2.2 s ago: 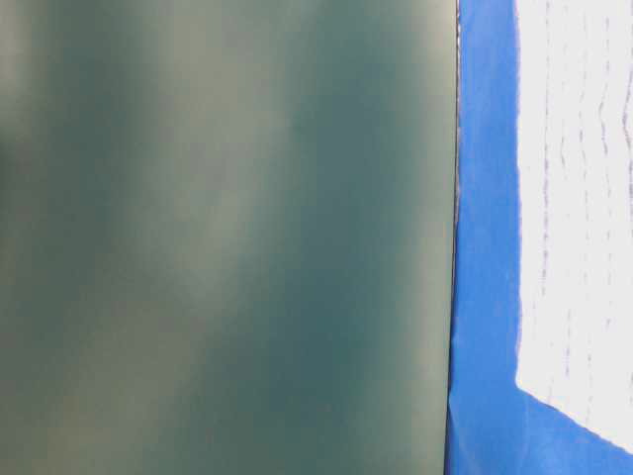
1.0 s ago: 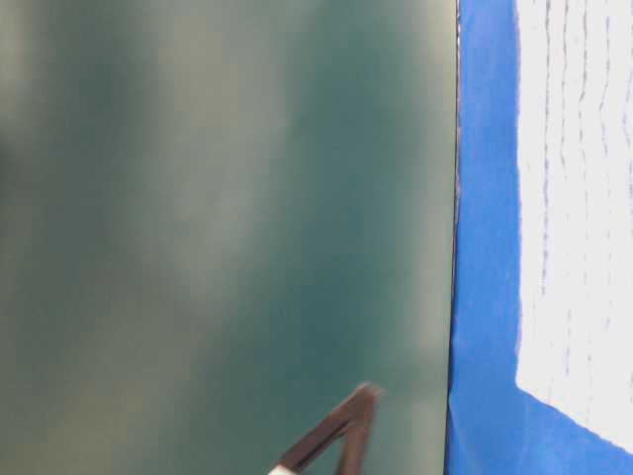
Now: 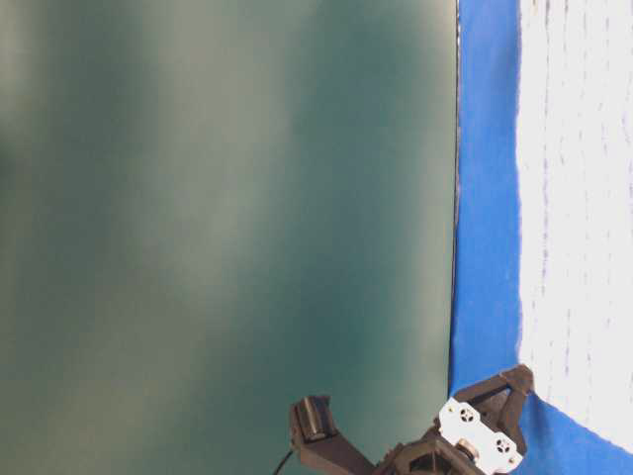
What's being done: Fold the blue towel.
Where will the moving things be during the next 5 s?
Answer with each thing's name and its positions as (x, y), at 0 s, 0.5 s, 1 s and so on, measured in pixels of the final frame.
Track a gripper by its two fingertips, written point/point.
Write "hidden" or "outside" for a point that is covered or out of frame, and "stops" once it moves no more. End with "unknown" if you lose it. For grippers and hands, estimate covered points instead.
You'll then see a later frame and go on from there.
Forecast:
white towel with blue stripes: (579, 211) (579, 211) (568, 211) (561, 211) (584, 208) (607, 235) (614, 230) stops
left gripper: (530, 374)/(524, 367) (526, 376)/(520, 371) (502, 378)/(497, 373) (482, 386)/(476, 381) (517, 402)/(510, 396) (604, 462)/(595, 454) (621, 473)/(612, 470) (620, 473)/(605, 463) (604, 469)/(578, 448) (552, 451)/(515, 428) (585, 430)/(542, 418)

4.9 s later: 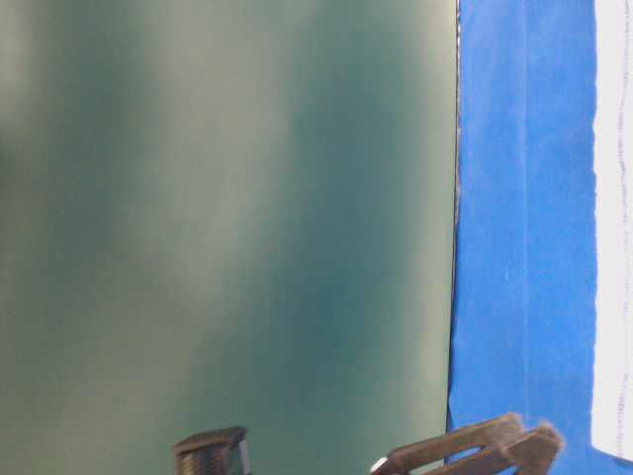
white towel with blue stripes: (614, 230) (614, 230) (613, 225) (592, 221) (536, 231) (511, 183) (495, 120) (495, 50) (463, 35) (458, 37) (502, 74)
left gripper: (561, 433)/(520, 419) (628, 416)/(587, 411) (625, 414)/(602, 410) (582, 429)/(576, 423) (465, 425)/(458, 418) (443, 309)/(435, 301) (447, 161)/(438, 153) (458, 8)/(448, 1) outside outside outside

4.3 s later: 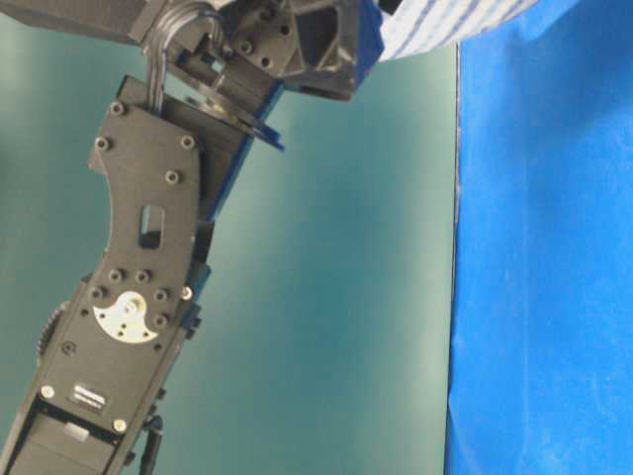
white towel with blue stripes: (440, 22) (484, 59) (528, 96) (566, 131) (568, 140) stops
left gripper: outside outside outside (631, 118)/(631, 105) (625, 368)/(586, 329) (438, 352)/(418, 334) (384, 321)/(372, 313) (424, 256)/(416, 249) (476, 225)/(469, 220) (494, 226)/(488, 220) (504, 231)/(499, 225)
right gripper: outside outside outside (408, 199)/(414, 193) (380, 154)/(386, 148) (344, 53)/(353, 48) (362, 12)/(370, 7) (405, 55)/(412, 49) (466, 105)/(473, 99) (487, 113)/(494, 106) (498, 112)/(504, 104)

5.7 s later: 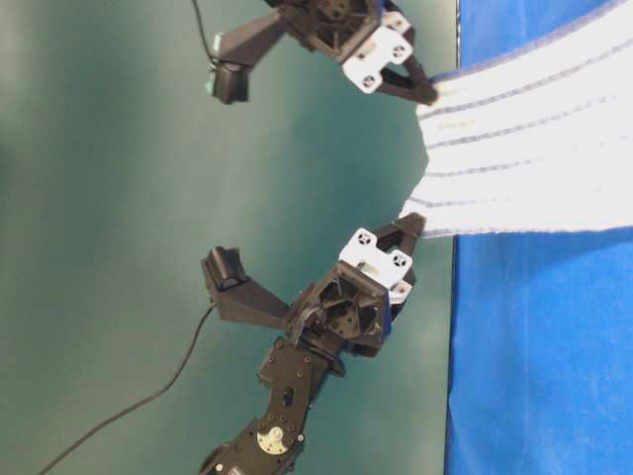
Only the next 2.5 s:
white towel with blue stripes: (538, 137) (542, 137) (567, 128) (594, 117) (602, 114) (602, 114)
left gripper: (424, 220)/(418, 214) (444, 213)/(438, 208) (523, 211)/(520, 205) (609, 208)/(608, 202) (631, 214)/(631, 207) (631, 226)/(631, 210)
right gripper: (430, 103)/(437, 96) (442, 86)/(449, 79) outside outside outside outside

